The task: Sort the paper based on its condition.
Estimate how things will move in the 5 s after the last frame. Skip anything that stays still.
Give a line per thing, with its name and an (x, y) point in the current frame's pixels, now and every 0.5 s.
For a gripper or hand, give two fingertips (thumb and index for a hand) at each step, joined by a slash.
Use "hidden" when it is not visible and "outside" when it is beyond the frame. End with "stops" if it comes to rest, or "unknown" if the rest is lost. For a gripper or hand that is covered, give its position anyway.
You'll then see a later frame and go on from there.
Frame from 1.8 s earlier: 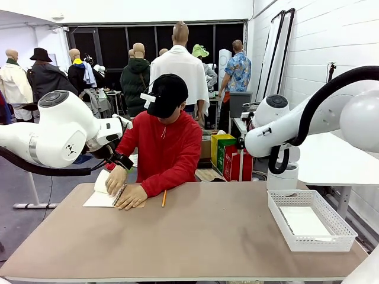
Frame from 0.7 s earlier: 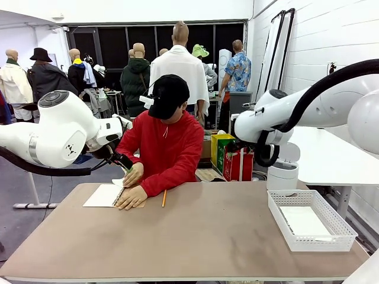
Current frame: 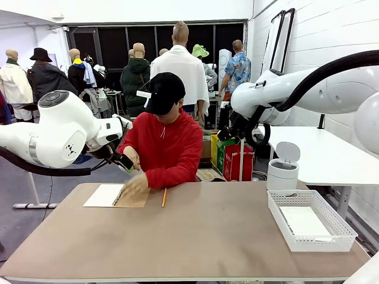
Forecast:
white sheet of paper: (134, 172) (140, 175) (149, 175) (151, 172) (153, 168) (155, 164) (158, 158) (183, 161) (195, 160) (198, 160) (199, 161)
hand on the left: (138, 165)/(139, 170) (144, 167)/(143, 171) (152, 164)/(150, 169) (150, 165)/(148, 169) (148, 166)/(146, 169) (147, 164)/(145, 167) (146, 159)/(146, 163) (147, 174)/(145, 178) (148, 177)/(146, 181) stops
hand on the right: (127, 185)/(120, 194) (149, 175)/(148, 178) (162, 177)/(161, 180) (163, 175)/(162, 179) (164, 174)/(163, 177) (165, 171)/(165, 175) (174, 162)/(170, 169) (191, 161)/(186, 167) (199, 158)/(194, 164) stops
robot's right gripper: (236, 144)/(221, 145) (239, 145)/(226, 149) (238, 145)/(225, 150) (238, 146)/(225, 151) (238, 146)/(225, 151) (238, 146)/(225, 151) (238, 146)/(225, 151) (238, 146)/(225, 151) (238, 146)/(225, 151) (238, 146)/(225, 151) (240, 140)/(225, 138)

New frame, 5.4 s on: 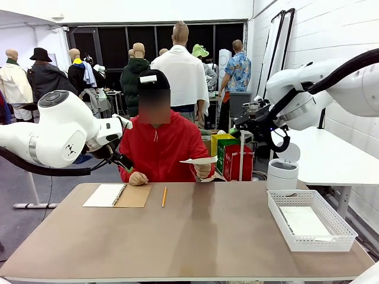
white sheet of paper: (200, 160) (201, 163) (201, 163) (203, 163) (204, 163) (206, 163) (208, 163) (209, 163) (209, 160) (227, 169) (246, 177)
hand on the left: (148, 179)/(146, 183) (148, 180)/(146, 183) (149, 180)/(147, 184) (149, 180)/(147, 185) (149, 180)/(147, 185) (149, 180)/(147, 184) (149, 180)/(147, 184) (149, 180)/(147, 184) (149, 180)/(147, 184) (141, 181)/(138, 184) (134, 181)/(129, 184)
hand on the right: (200, 160)/(195, 166) (200, 162)/(195, 167) (201, 162)/(196, 167) (201, 162)/(197, 168) (202, 162)/(197, 168) (203, 161)/(198, 167) (204, 161)/(199, 167) (204, 163)/(200, 169) (204, 166)/(199, 169) (182, 171)/(179, 175) (160, 176)/(159, 181)
robot's right gripper: (245, 142)/(232, 133) (245, 147)/(232, 137) (245, 149)/(232, 137) (238, 163)/(227, 146) (231, 169)/(222, 150) (223, 172)/(218, 152) (221, 171)/(217, 157) (219, 165)/(218, 161) (218, 160)/(218, 160) (230, 150)/(229, 150) (261, 171)/(261, 171)

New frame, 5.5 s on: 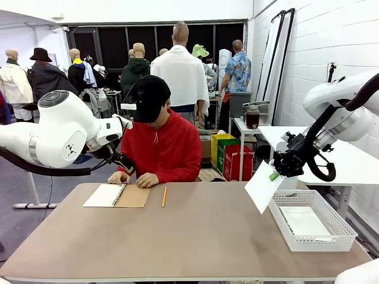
white sheet of paper: (264, 186) (271, 190) (286, 196) (294, 202) (298, 205) (296, 207) (296, 213) (298, 218) (300, 219) stops
hand on the left: (127, 182)/(120, 185) (128, 182)/(124, 184) (129, 181)/(125, 183) (129, 181)/(125, 183) (129, 182)/(126, 183) (129, 181)/(126, 183) (125, 180)/(122, 182) (118, 181)/(111, 183) (111, 184)/(99, 186) (109, 185)/(95, 187) (110, 176)/(104, 173)
robot's right gripper: (271, 179)/(271, 179) (273, 180)/(273, 180) (293, 190)/(293, 190) (302, 198)/(302, 198) (305, 196)/(304, 196) (301, 199)/(300, 199) (300, 209)/(300, 209) (305, 214)/(300, 212) (314, 217)/(296, 212) (325, 213)/(299, 209) (325, 211)/(299, 208)

